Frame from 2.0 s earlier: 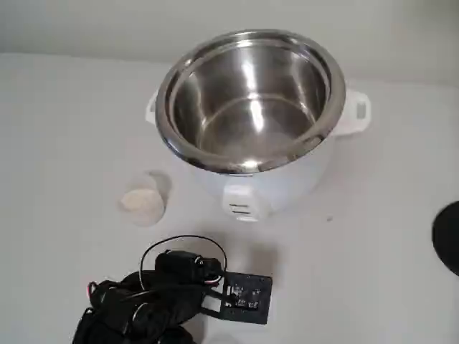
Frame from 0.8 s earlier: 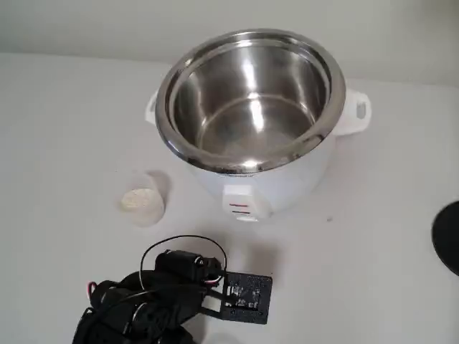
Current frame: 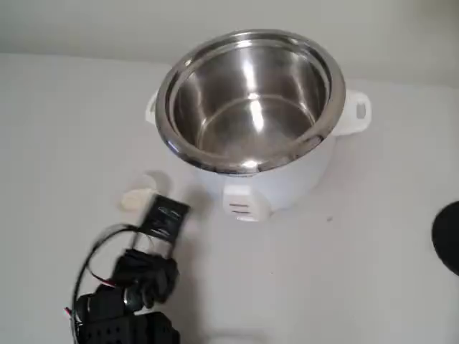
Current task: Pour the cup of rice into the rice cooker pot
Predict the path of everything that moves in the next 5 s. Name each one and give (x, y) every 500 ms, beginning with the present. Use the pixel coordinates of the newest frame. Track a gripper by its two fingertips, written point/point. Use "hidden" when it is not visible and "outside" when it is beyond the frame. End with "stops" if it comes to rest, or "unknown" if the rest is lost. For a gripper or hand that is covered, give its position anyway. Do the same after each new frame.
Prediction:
translucent plastic cup: (141, 200) (141, 200) (141, 200) (143, 197) (145, 183) (136, 192) (124, 169) (114, 128) (118, 78) (151, 47) (199, 44)
black robot gripper: (173, 263)/(161, 259) (154, 223)/(89, 234) (170, 197)/(104, 212) (171, 179)/(116, 199) (169, 172)/(121, 191) (159, 187)/(114, 203) (145, 159)/(103, 179) (140, 121)/(90, 134) (150, 78)/(91, 74) (179, 60)/(115, 24) (207, 75)/(169, 18)

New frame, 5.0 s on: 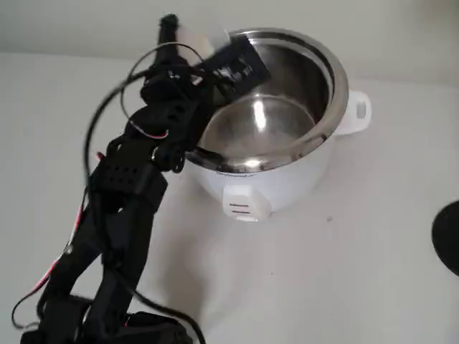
translucent plastic cup: (199, 44) (218, 49) (230, 52) (237, 52) (188, 52) (140, 52) (108, 122) (138, 183) (135, 183) (140, 182) (146, 180)
black robot gripper: (207, 75)/(169, 18) (212, 80)/(209, 18) (212, 78)/(235, 23) (213, 75)/(250, 29) (186, 73)/(179, 28) (159, 71)/(108, 27) (133, 133)/(73, 123) (161, 183)/(110, 184) (156, 178)/(112, 191) (161, 171)/(107, 192) (169, 163)/(100, 192)

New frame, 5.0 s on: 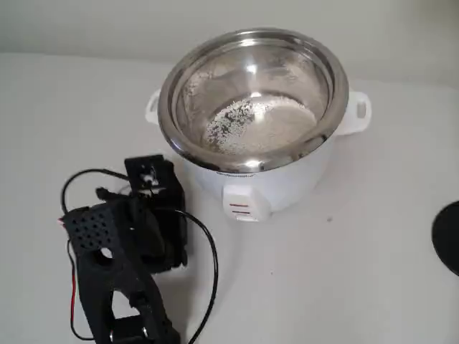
black robot gripper: (169, 163)/(100, 192) (151, 153)/(63, 169) (133, 142)/(26, 146) (160, 160)/(91, 149) (198, 186)/(181, 159) (198, 235)/(196, 226) (214, 262)/(212, 254) stops

